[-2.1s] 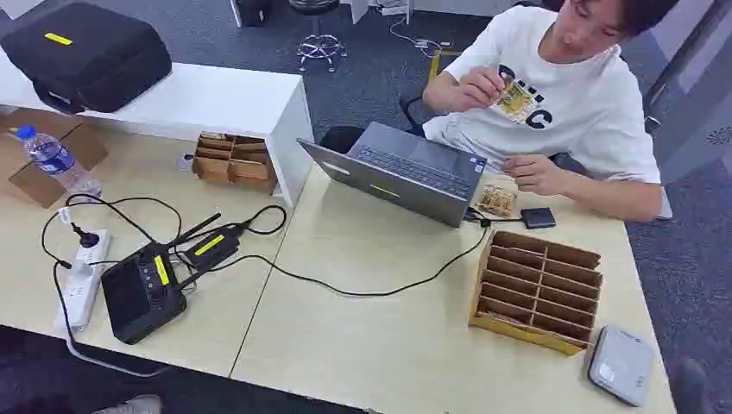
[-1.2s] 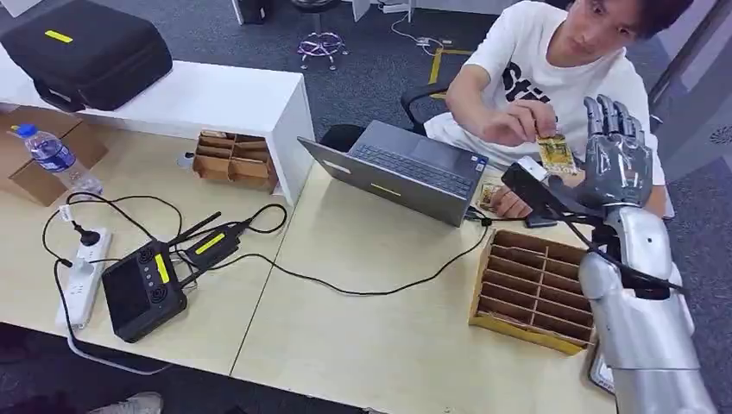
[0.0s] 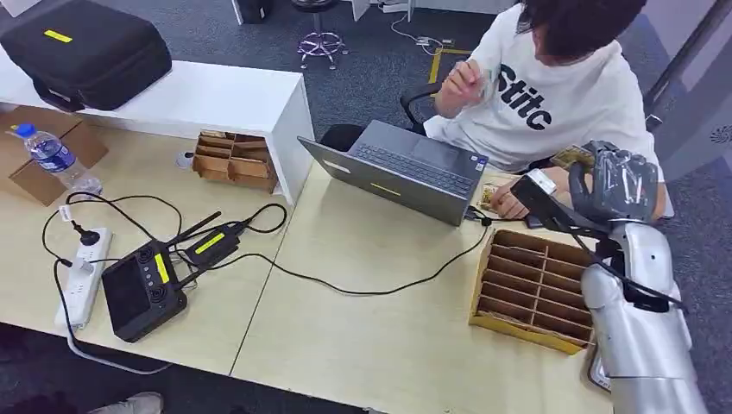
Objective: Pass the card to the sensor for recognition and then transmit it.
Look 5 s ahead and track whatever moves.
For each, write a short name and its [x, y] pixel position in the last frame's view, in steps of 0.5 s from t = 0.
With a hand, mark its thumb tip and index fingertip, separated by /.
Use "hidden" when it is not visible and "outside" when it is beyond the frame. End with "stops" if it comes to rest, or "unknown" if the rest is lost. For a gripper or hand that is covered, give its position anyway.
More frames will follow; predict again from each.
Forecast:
yellow printed card: [574, 160] [605, 240] [657, 308] [692, 357] [686, 368] [636, 385] [630, 372] [623, 359] [628, 356] [652, 253] [565, 136]
robot hand: [576, 166]/[589, 146] [609, 246]/[621, 236] [661, 317]/[675, 306] [698, 366]/[714, 358] [690, 375]/[709, 370] [637, 392]/[653, 379] [631, 379]/[646, 365] [626, 366]/[639, 351] [631, 363]/[643, 348] [659, 260]/[662, 246] [564, 146]/[575, 121]
human hand on the left: [476, 91]/[480, 74] [405, 91]/[397, 78] [410, 109]/[400, 97] [418, 124]/[404, 117] [428, 135]/[411, 132] [427, 134]/[409, 130] [425, 134]/[408, 130] [424, 134]/[406, 129] [424, 134]/[406, 129] [422, 130]/[404, 129] [527, 132]/[501, 164]
human hand on the right: [499, 192]/[491, 205] [494, 191]/[485, 205] [493, 191]/[483, 204] [491, 191]/[481, 204] [491, 191]/[480, 204] [492, 190]/[482, 204] [495, 184]/[484, 197] [498, 178]/[486, 191] [496, 178]/[485, 191] [495, 181]/[484, 194] [488, 185]/[478, 198]

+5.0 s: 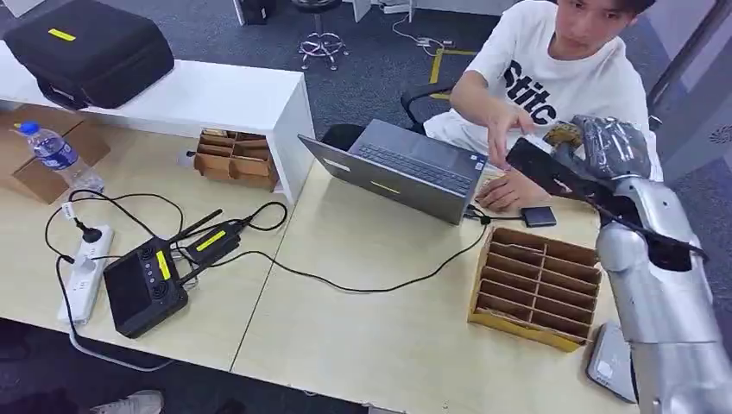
yellow printed card: [565, 136] [550, 152] hidden [493, 190] stops
robot hand: [564, 146]/[575, 121] [549, 164]/[558, 136] [529, 175]/[557, 122] [533, 238]/[589, 164] [539, 338]/[595, 264] [530, 360]/[581, 286] [545, 361]/[590, 295] [547, 361]/[591, 299] [539, 357]/[586, 296] [533, 354]/[580, 297] [532, 350]/[577, 295]
human hand on the left: [527, 132]/[501, 164] [526, 150]/[516, 161] [505, 155]/[488, 165] [494, 171]/[477, 177] [433, 134]/[411, 131] [438, 137]/[415, 133] [436, 136]/[415, 133] [439, 139]/[418, 135] [437, 136]/[415, 132] stops

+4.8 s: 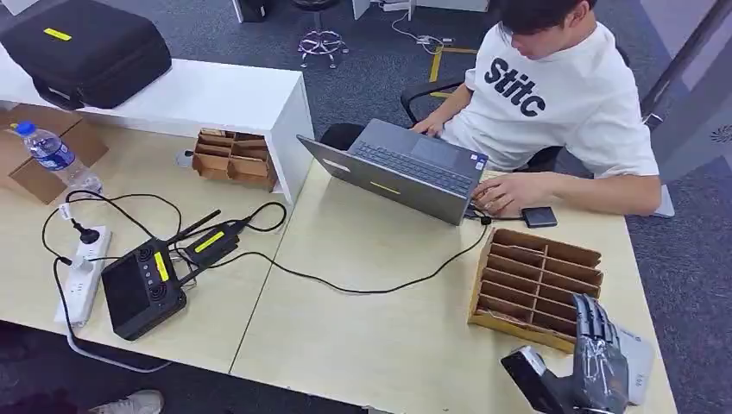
yellow printed card: hidden hidden hidden hidden hidden [578, 310] [587, 293] hidden hidden hidden [534, 191]
cardboard divider box: [535, 292] [535, 292] [535, 292] [535, 302] [535, 311] stops
robot hand: [531, 352]/[576, 296] [534, 348]/[578, 295] [540, 348]/[576, 297] [550, 348]/[568, 313] [563, 336]/[570, 310] [581, 308]/[581, 287] [588, 277]/[586, 258] [571, 248]/[570, 229] [554, 219]/[554, 201] [545, 189]/[545, 171] [543, 202]/[550, 176]
human hand on the left: [435, 134]/[413, 130] [435, 135]/[414, 131] [436, 135]/[414, 132] [432, 130]/[409, 129] [432, 128]/[410, 129] [466, 133]/[447, 138] [531, 145]/[518, 162] [538, 167]/[524, 186] [545, 190]/[530, 211] [542, 188]/[531, 212] [531, 187]/[523, 213]

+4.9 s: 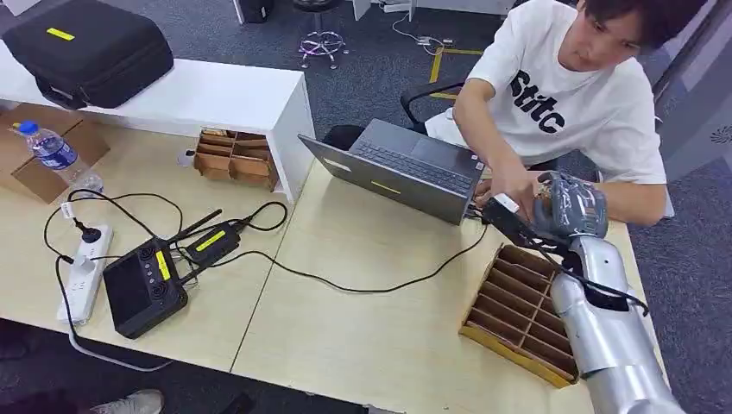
yellow printed card: [540, 192] [497, 185] [492, 190] [494, 191] [494, 191] [494, 191] [494, 191] [494, 191] [494, 191] [494, 191] hidden
robot hand: [540, 199]/[542, 177] [560, 219]/[599, 170] [650, 245]/[704, 218] outside outside outside outside outside outside outside outside
human hand on the left: [536, 190]/[528, 218] [498, 172]/[486, 181] [476, 132]/[464, 140] [451, 132]/[430, 133] [443, 139]/[418, 135] [446, 141]/[420, 136] [445, 141]/[419, 136] [441, 140]/[417, 135] [441, 138]/[417, 135] [440, 137]/[416, 134] [450, 123]/[419, 127]
human hand on the right: [486, 183]/[476, 196] [505, 180]/[491, 199] [504, 182]/[490, 202] [495, 181]/[483, 199] [491, 180]/[479, 197] [491, 182]/[479, 197] [491, 183]/[481, 198] [491, 184]/[483, 199] [489, 183]/[482, 197] [491, 183]/[484, 199] [494, 185]/[488, 201]

